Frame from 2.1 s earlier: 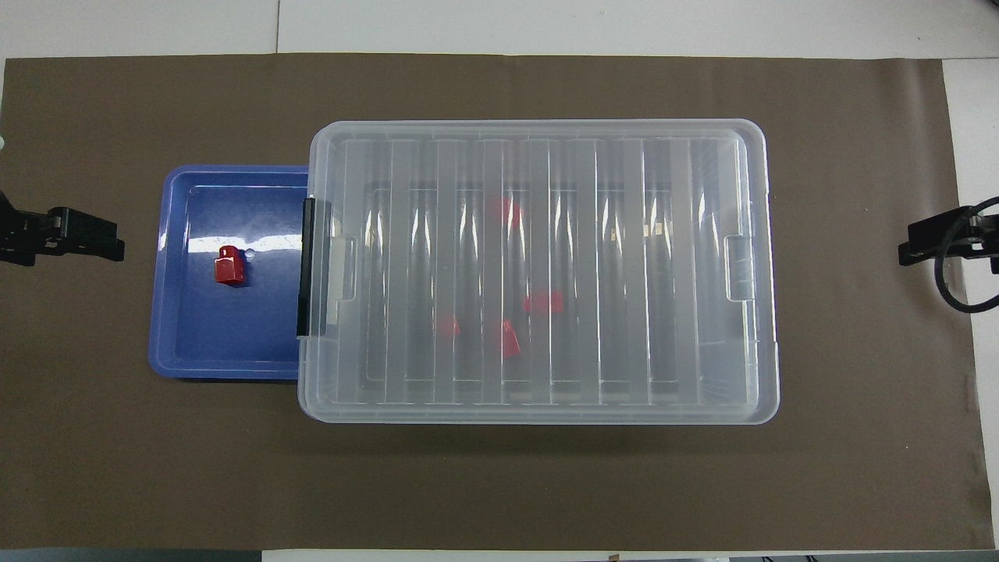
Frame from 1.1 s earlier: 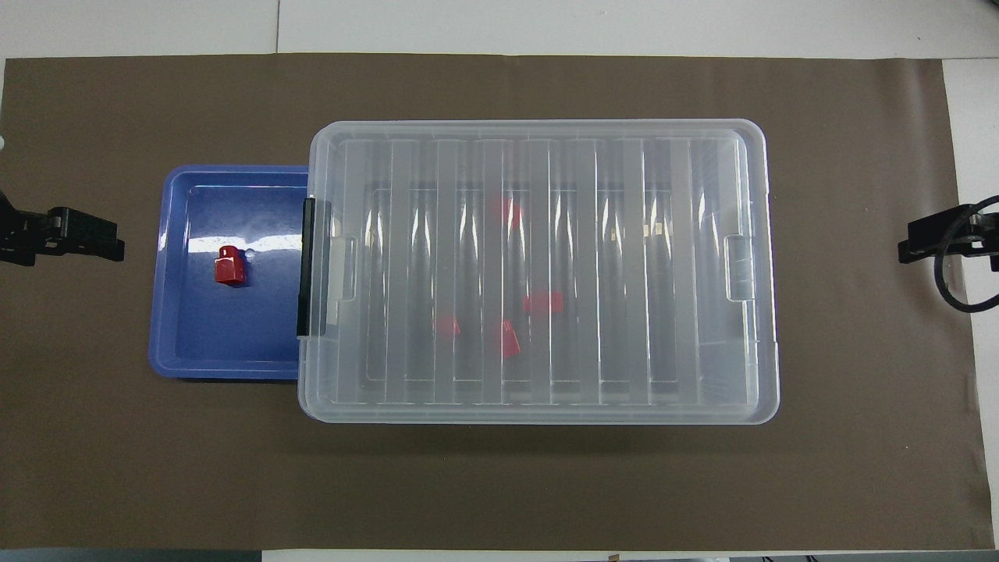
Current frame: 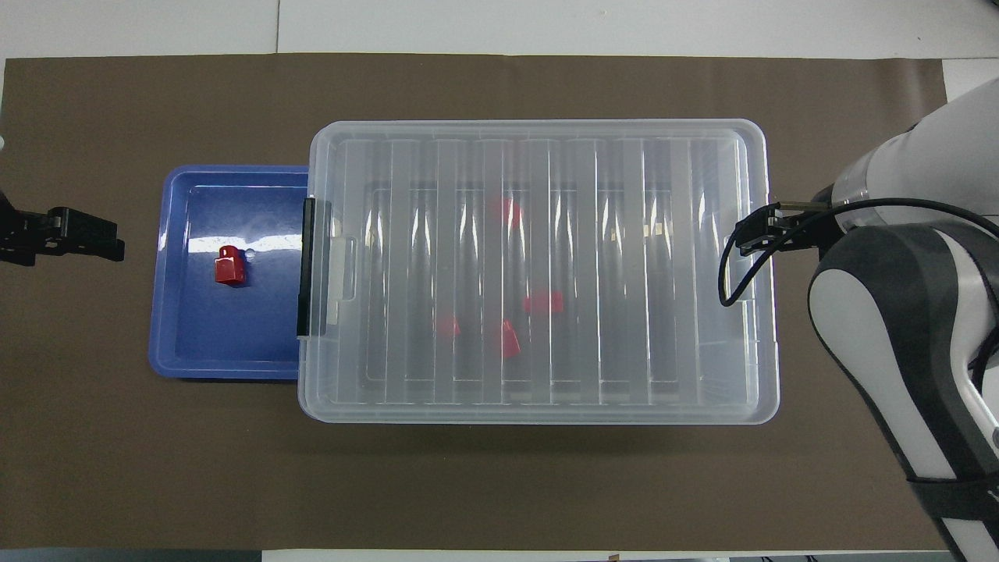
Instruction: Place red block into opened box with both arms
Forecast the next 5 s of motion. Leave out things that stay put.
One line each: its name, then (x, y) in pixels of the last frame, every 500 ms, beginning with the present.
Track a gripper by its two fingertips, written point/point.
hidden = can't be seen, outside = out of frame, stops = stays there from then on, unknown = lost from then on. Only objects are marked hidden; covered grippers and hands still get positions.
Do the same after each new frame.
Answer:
red block: (229, 265) (229, 265) (229, 265) (229, 265) (229, 265) (229, 265) (229, 265) (225, 265) (216, 254) (182, 238) (279, 251)
clear ribbed plastic lid: (540, 272) (540, 272) (546, 272) (574, 272) (605, 272) (647, 275) (671, 275) (696, 275) stops
robot's left gripper: (109, 248)/(24, 254) (109, 248)/(24, 254) (111, 245)/(27, 252) (163, 249)/(91, 255) (207, 254)/(143, 259) (247, 257)/(190, 259) (251, 268)/(196, 271) (231, 264)/(207, 266) (222, 254)/(202, 255) (182, 239)/(157, 239) (270, 250)/(244, 245)
robot's right gripper: (820, 251)/(748, 245) (809, 266)/(741, 260) (825, 278)/(758, 271) (854, 276)/(787, 271) (899, 275)/(833, 276) (932, 275)/(867, 279) (958, 277)/(892, 284) (980, 279)/(914, 288) (985, 276)/(919, 285) (982, 250)/(908, 260) outside/(913, 264)

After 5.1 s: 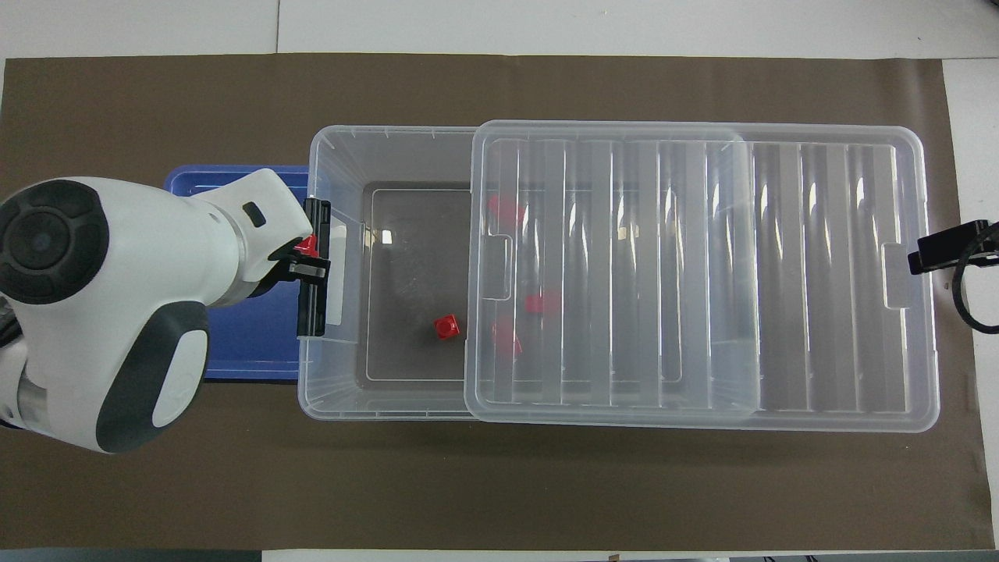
red block: (306, 254) (398, 279) (415, 275) (421, 269) stops
clear ribbed plastic lid: (701, 275) (701, 275) (701, 275) (701, 275) (701, 275) (701, 275) (701, 275) (701, 275) (701, 275) (690, 274) (647, 273)
robot's left gripper: (305, 259)/(280, 254) (396, 271)/(373, 267) (420, 267)/(399, 267) (428, 267)/(409, 268) (438, 255)/(393, 256) (421, 264)/(357, 265) (347, 265)/(275, 273) (230, 234)/(154, 242) (152, 240)/(70, 241) (149, 241)/(66, 242) (142, 240)/(57, 241)
robot's right gripper: outside/(917, 264) (996, 254)/(911, 257) (997, 255)/(912, 258) (997, 255)/(912, 258) (997, 255)/(912, 258) (996, 256)/(911, 259) (996, 258)/(945, 262) (991, 278)/(990, 278) (957, 278)/(957, 278) (922, 276)/(921, 276) (876, 269)/(875, 269)

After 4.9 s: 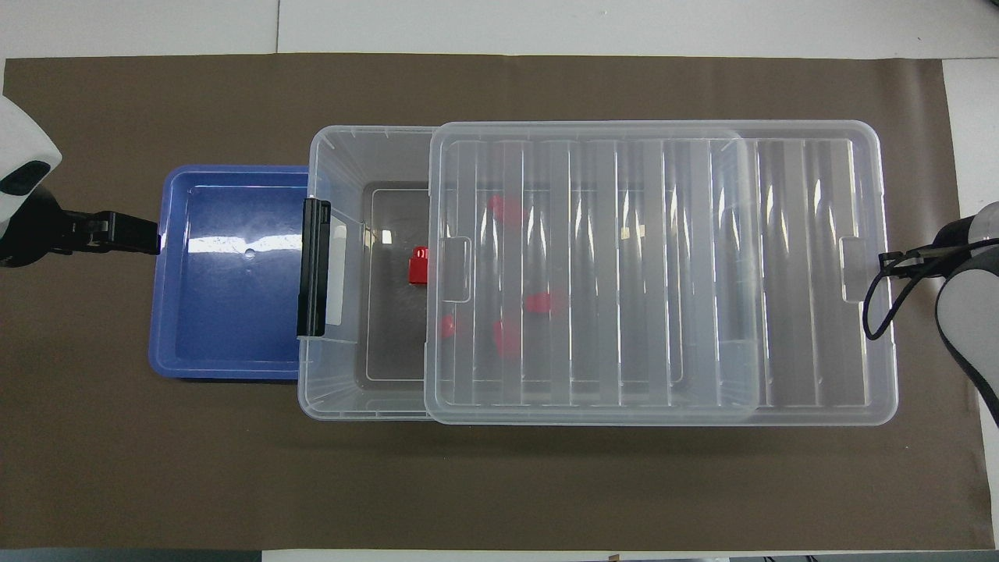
clear ribbed plastic lid: (659, 273) (617, 272) (583, 272) (561, 272) (532, 270) stops
robot's left gripper: (147, 240)/(64, 242) (106, 241)/(18, 246) (86, 246)/outside (88, 250)/(1, 255) stops
robot's right gripper: (890, 270)/(889, 270) (845, 267)/(845, 268) (811, 268)/(811, 268) (792, 269)/(791, 269) (764, 272)/(764, 272) (766, 274)/(766, 274) (833, 276)/(828, 275) (945, 292)/(872, 284) (993, 284)/(906, 271) outside/(915, 263) outside/(919, 264)

